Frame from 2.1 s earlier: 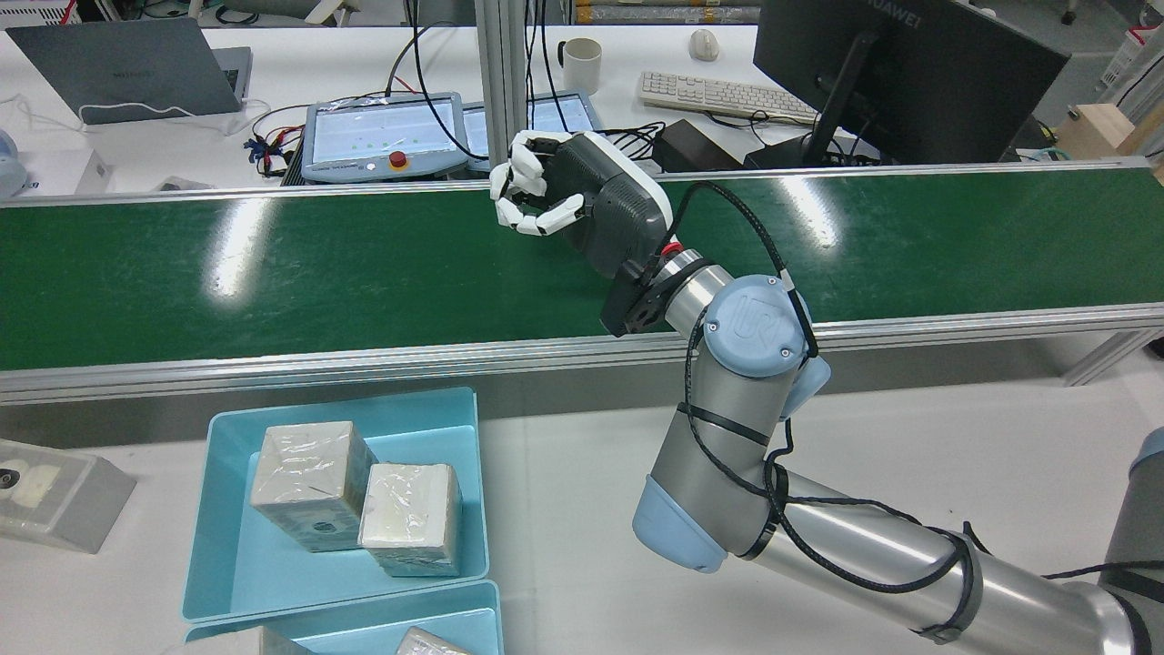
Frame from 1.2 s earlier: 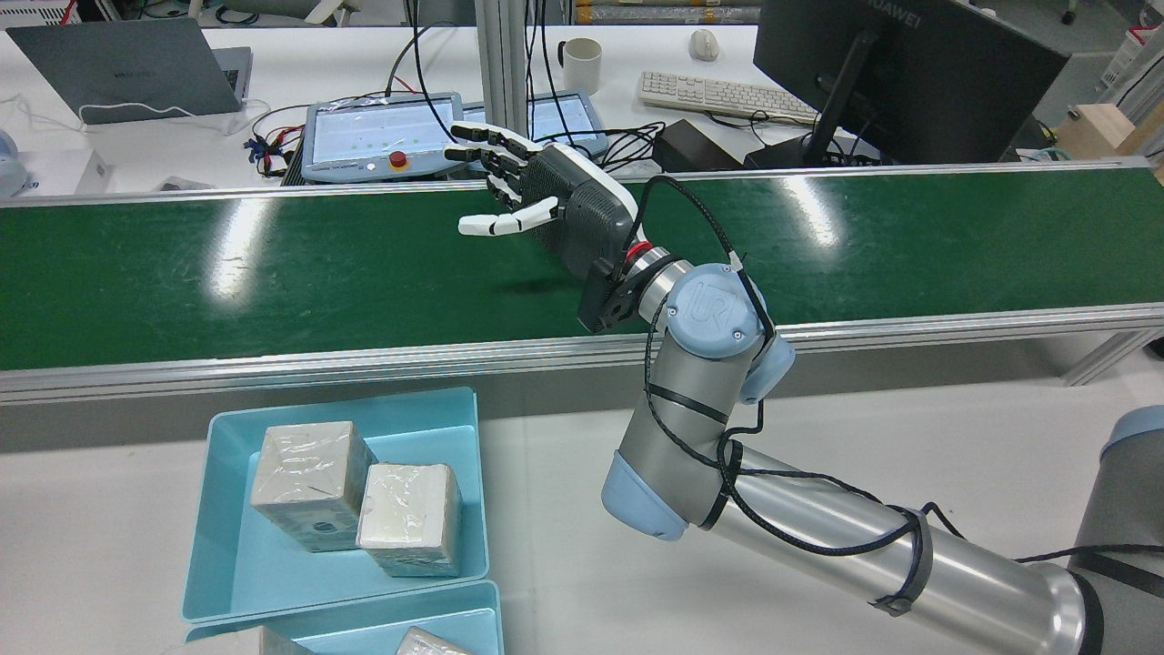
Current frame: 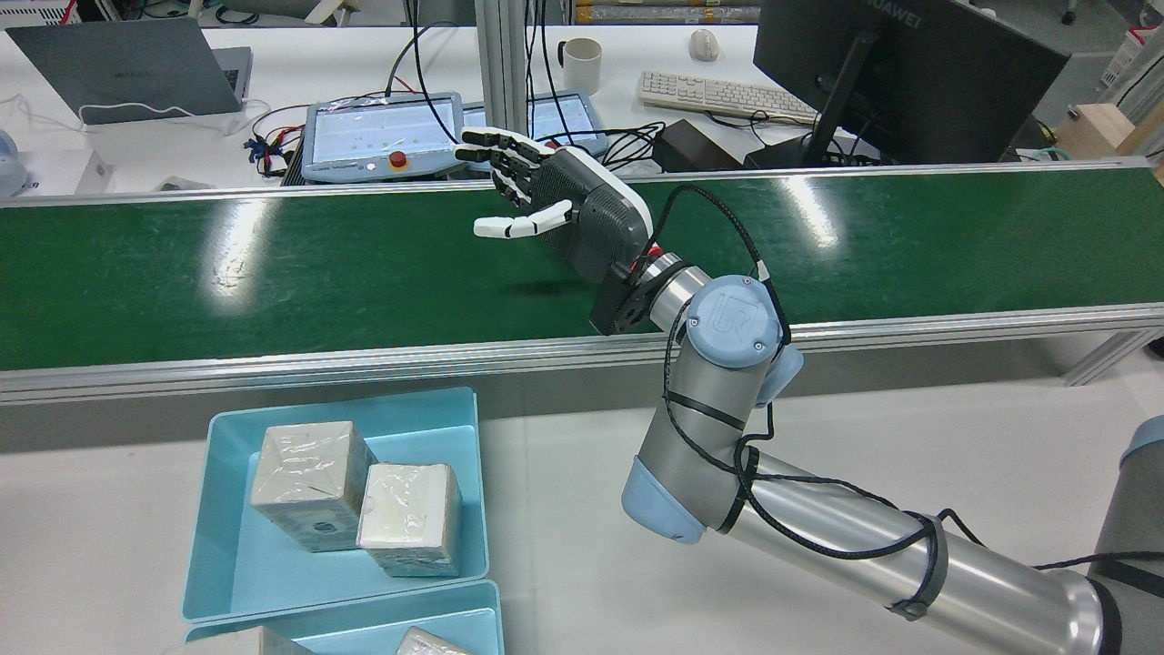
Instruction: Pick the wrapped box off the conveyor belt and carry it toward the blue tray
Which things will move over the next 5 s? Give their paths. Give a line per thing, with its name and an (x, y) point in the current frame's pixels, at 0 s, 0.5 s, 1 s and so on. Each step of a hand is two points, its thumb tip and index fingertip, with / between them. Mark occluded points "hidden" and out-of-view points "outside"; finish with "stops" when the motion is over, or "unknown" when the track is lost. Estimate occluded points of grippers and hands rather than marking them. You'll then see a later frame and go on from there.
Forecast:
tall plastic-wrapped box: hidden hidden hidden hidden (4, 257) (8, 250) (18, 238) (38, 229) (56, 226) (72, 224) (101, 222)
white and black robot hand: (475, 227)/(462, 136) (486, 215)/(471, 127) (504, 200)/(493, 107) (507, 197)/(497, 103) (509, 194)/(500, 100) (506, 193)/(497, 99) (507, 193)/(498, 99) (509, 193)/(500, 101) (507, 194)/(498, 103) (504, 196)/(495, 104) (494, 206)/(485, 112)

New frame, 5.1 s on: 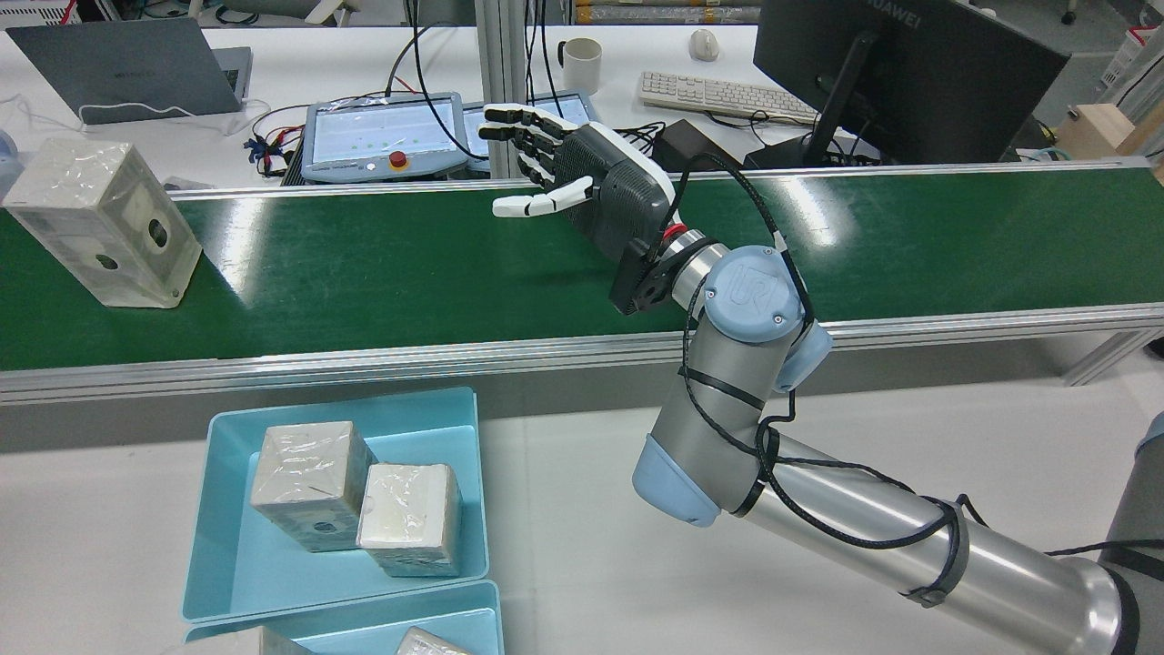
tall plastic-wrapped box: (105, 222) (117, 222) (155, 220) (188, 218) (212, 218) (251, 216) (267, 215) (296, 213) (326, 212) (356, 211) (390, 210)
white and black robot hand: (493, 207)/(484, 113) (504, 211)/(486, 118) (498, 211)/(482, 124) (482, 213)/(476, 125) (474, 215)/(467, 119) (457, 222)/(451, 129) (458, 226)/(451, 138) stops

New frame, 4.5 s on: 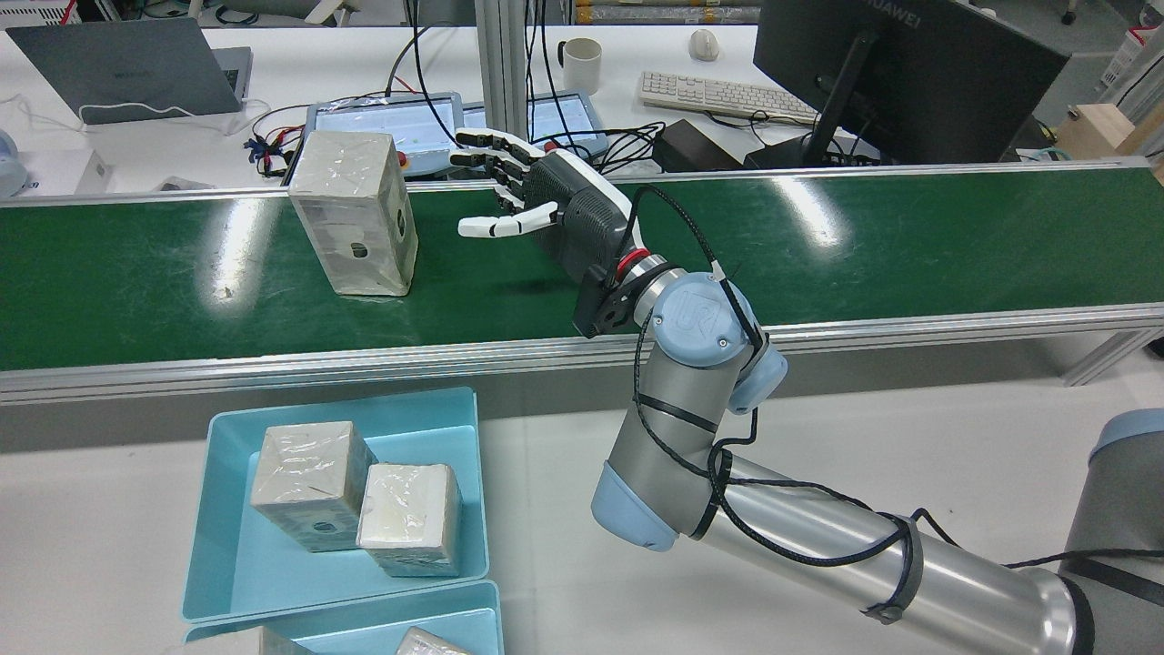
tall plastic-wrapped box: (355, 211) (388, 210) (412, 209) (436, 208) (465, 210) (475, 217) (470, 223) (409, 276) (343, 385) (309, 458) (286, 487)
white and black robot hand: (458, 227)/(455, 138) (458, 229)/(455, 138) (458, 229)/(455, 138) (459, 229)/(455, 138) (460, 231)/(458, 139) (460, 235)/(462, 142) (463, 253)/(462, 151) (408, 305)/(401, 179) (342, 417)/(332, 278) (315, 506)/(282, 350) (298, 541)/(245, 365)

